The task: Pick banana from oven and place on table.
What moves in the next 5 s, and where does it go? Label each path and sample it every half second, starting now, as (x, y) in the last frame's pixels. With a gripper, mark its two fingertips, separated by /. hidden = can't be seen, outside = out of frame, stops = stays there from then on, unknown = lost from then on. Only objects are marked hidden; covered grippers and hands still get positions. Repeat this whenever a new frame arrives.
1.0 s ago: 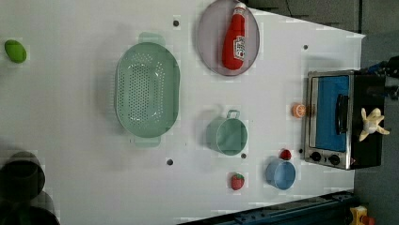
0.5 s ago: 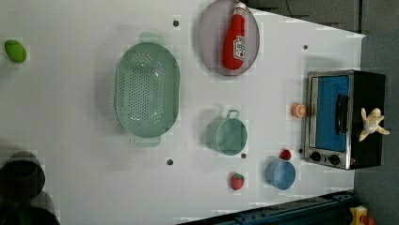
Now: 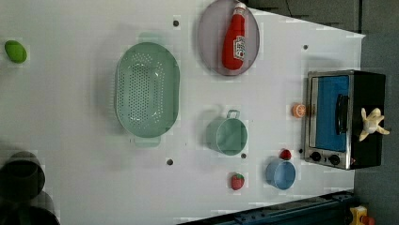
peeled toy banana: (372, 124) (372, 124) (372, 124) (371, 124) (368, 120) (370, 113) hidden hidden (366, 98) (307, 109) (287, 110)
black robot gripper: outside (389, 112)/(397, 133) (390, 120)/(397, 137) (378, 120)/(390, 136) (360, 115)/(376, 131) (361, 111)/(373, 121) outside outside (352, 102)/(368, 110) (300, 111)/(313, 118) (281, 112)/(293, 119)

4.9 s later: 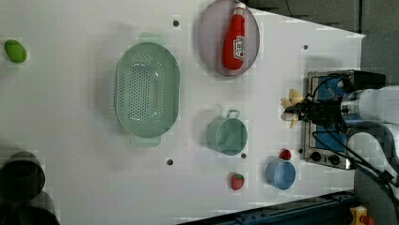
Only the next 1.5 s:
peeled toy banana: (292, 108) (274, 117) (254, 117) (249, 117)
black robot gripper: (284, 110)/(295, 116) (270, 116)/(284, 127) (281, 107)/(298, 124) (351, 93)/(369, 117)

